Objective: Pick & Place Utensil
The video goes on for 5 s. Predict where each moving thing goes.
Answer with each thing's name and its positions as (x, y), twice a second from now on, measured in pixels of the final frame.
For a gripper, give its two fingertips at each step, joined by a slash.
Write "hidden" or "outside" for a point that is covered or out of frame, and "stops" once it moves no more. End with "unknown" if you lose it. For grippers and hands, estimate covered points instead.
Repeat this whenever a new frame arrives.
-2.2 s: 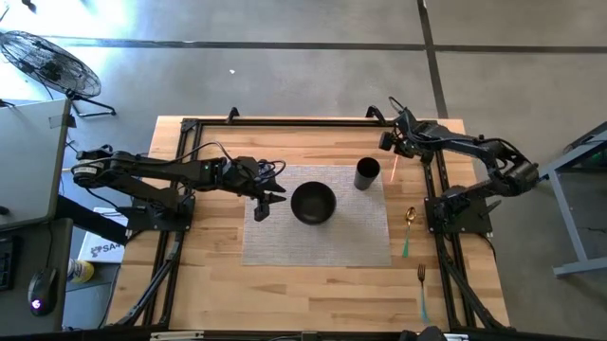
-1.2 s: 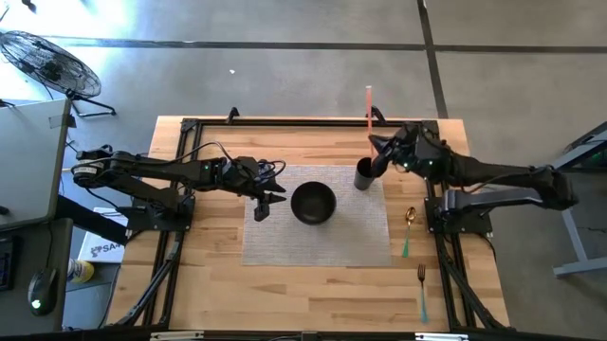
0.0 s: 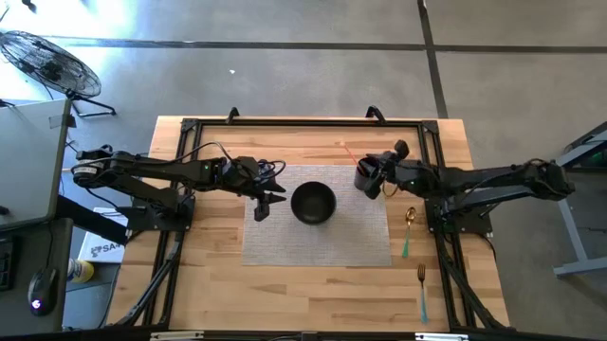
gold spoon with green handle: (409, 231) (409, 231) (409, 231) (409, 231) (409, 231) (408, 233) (398, 233) (383, 232) (351, 229) (327, 209) (322, 204)
robot's left gripper: (286, 192)/(287, 199) (286, 192)/(287, 199) (286, 192)/(287, 199) (286, 192)/(287, 199) (286, 192)/(287, 199) (286, 192)/(287, 199) (286, 192)/(287, 199) (286, 195)/(286, 201) (275, 197)/(276, 204) (267, 190)/(267, 197) (264, 189)/(265, 196)
robot's right gripper: (360, 162)/(365, 155) (374, 197)/(378, 192) (398, 230)/(403, 226) (404, 231)/(410, 228) (403, 232)/(409, 230) (403, 231)/(405, 230) (397, 227)/(397, 227) (383, 226)/(383, 226) (344, 226)/(344, 225) (320, 206)/(320, 205) (319, 201)/(319, 200)

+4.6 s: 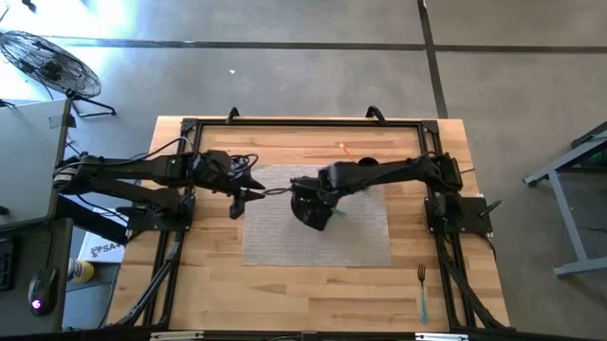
robot's right gripper: (319, 204)/(319, 203) (319, 201)/(320, 201) (315, 204)/(315, 203) (315, 204)/(315, 203) (314, 205)/(314, 204) (312, 206)/(314, 202) (340, 218)/(341, 213) (395, 264)/(399, 255) (424, 284)/(428, 276) (420, 296)/(424, 291) (422, 295)/(426, 289)

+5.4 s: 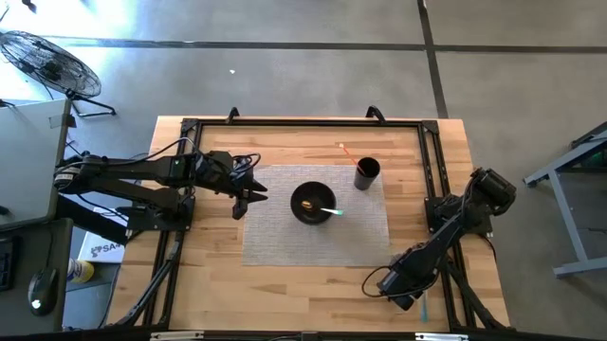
fork with blue handle: (423, 293) (424, 295) (420, 294) (398, 275) (376, 256) (370, 249) (368, 245) (367, 244) (363, 242) (342, 235) (322, 206)
robot's right gripper: (422, 294)/(426, 290) (424, 297)/(427, 293) (416, 291)/(417, 290) (386, 278)/(386, 277) (366, 258)/(366, 257) (361, 246)/(362, 245) (359, 243)/(360, 238) (359, 241)/(361, 237) (360, 239)/(360, 239) (335, 235)/(335, 235) (319, 208)/(319, 208)

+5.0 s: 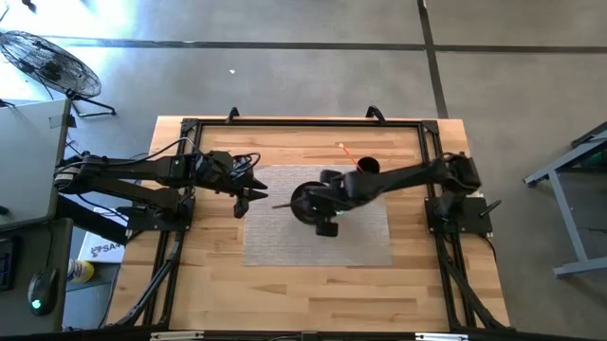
robot's left gripper: (268, 188)/(268, 195) (268, 188)/(268, 195) (268, 188)/(268, 195) (267, 188)/(267, 195) (266, 187)/(267, 194) (266, 187)/(267, 194) (266, 187)/(267, 194) (266, 187)/(267, 194) (269, 185)/(269, 192) (254, 189)/(253, 197) (223, 187)/(222, 195)
robot's right gripper: (319, 208)/(319, 208) (317, 204)/(317, 203) (312, 204)/(313, 201) (315, 206)/(315, 201) (338, 209)/(338, 208) (380, 196)/(380, 196) (382, 204)/(382, 204) stops

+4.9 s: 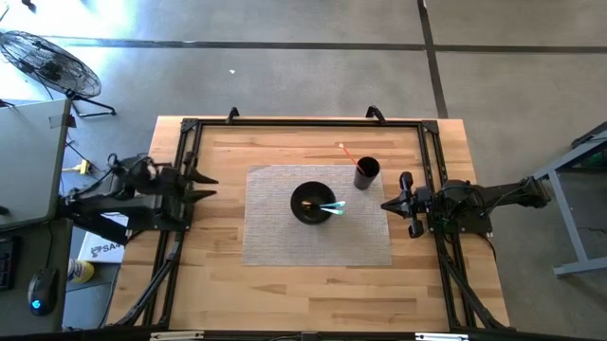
robot's left gripper: (221, 184)/(220, 192) (230, 182)/(230, 190) (240, 181)/(241, 189) stops

